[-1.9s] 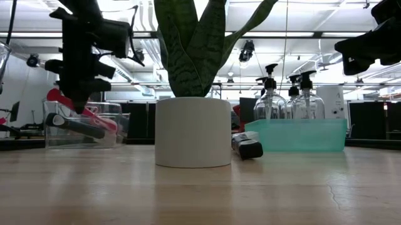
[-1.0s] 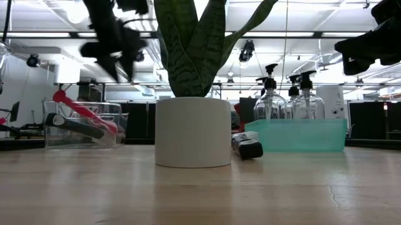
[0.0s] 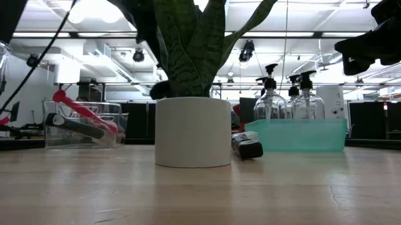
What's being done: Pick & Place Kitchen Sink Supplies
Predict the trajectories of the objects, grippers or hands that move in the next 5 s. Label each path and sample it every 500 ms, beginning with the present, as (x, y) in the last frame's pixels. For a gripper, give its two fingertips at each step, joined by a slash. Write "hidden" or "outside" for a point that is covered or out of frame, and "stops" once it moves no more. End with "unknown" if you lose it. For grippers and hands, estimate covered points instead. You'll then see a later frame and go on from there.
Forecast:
red dish brush: hidden hidden hidden (182, 146) (177, 137) (162, 108) (138, 85) (110, 76) (85, 81) (83, 98) (83, 108)
robot's left gripper: (196, 110)/(209, 105) (197, 125)/(211, 123) (192, 142)/(206, 143) (195, 142)/(201, 142) (191, 138)/(193, 138) (180, 104)/(182, 104) (135, 72)/(136, 72) (108, 64)/(109, 65) (92, 78)/(93, 79) (88, 104)/(89, 105) (93, 102)/(96, 105)

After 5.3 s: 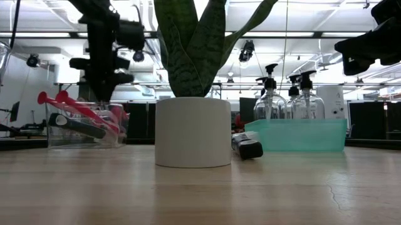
robot's left gripper: (100, 94)/(106, 97) (158, 80)/(170, 73) (197, 78)/(214, 62) (216, 108)/(236, 96) (186, 88)/(203, 82) (157, 70)/(171, 62) (156, 58)/(167, 44) (146, 66)/(155, 53) (151, 58)/(161, 43) (151, 58)/(160, 44) (149, 61)/(157, 48)
robot's right gripper: (336, 48)/(336, 48) (336, 48)/(336, 48) (336, 48)/(336, 48) (336, 48)/(336, 48) (336, 48)/(336, 48) (332, 47)/(332, 47) outside (332, 1)/(332, 3) (296, 17)/(301, 43) (250, 32)/(270, 55) (233, 58)/(256, 73)

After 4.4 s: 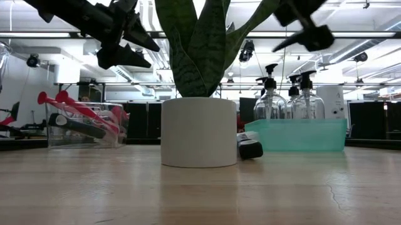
black-handled dish brush: (245, 146) (245, 146) (245, 146) (245, 146) (245, 146) (246, 146) (247, 144) (240, 129) (226, 109) hidden hidden
robot's left gripper: (151, 58)/(160, 44) (149, 60)/(157, 48) (149, 60)/(157, 47) (149, 60)/(157, 47) (149, 60)/(157, 47) (149, 61)/(157, 47) (149, 60)/(157, 46) (148, 56)/(156, 41) (146, 48)/(152, 32) (145, 49)/(151, 33) (156, 23)/(160, 4)
robot's right gripper: (257, 25)/(275, 51) (235, 52)/(258, 68) (232, 81)/(257, 93) (233, 110)/(260, 118) (234, 133)/(259, 139) (235, 141)/(257, 145) (241, 142)/(248, 144) (236, 124)/(242, 126) (218, 98)/(222, 100) (192, 53)/(196, 56) outside/(176, 4)

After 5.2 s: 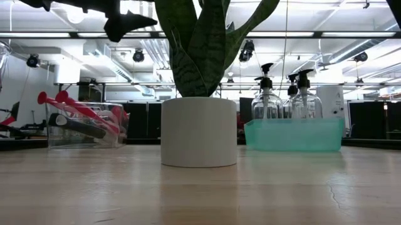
black-handled dish brush: hidden hidden hidden (146, 3) (127, 18) (103, 49) (95, 70) (92, 82) (89, 94) (86, 105) (86, 105)
robot's left gripper: (157, 16)/outside outside outside outside (136, 15)/(137, 5) (102, 54)/(106, 51) (88, 67)/(93, 68) (79, 85)/(86, 88) (80, 89)/(87, 92) (78, 79)/(86, 81) (109, 58)/(111, 57)
robot's right gripper: outside outside outside outside outside/(179, 10) outside/(181, 21) (182, 5)/(184, 27) outside/(184, 20) outside/(186, 20) (190, 2)/(191, 24) (190, 4)/(190, 11)

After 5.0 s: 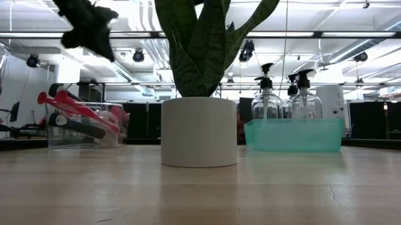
robot's left gripper: (109, 58)/(111, 57) outside outside (81, 0)/(81, 0) (82, 22)/(82, 22) (97, 55)/(97, 55) (98, 63)/(98, 63) stops
robot's right gripper: (190, 4)/(190, 11) outside outside (292, 10)/(292, 10) (309, 32)/(309, 32) (318, 28)/(318, 28) stops

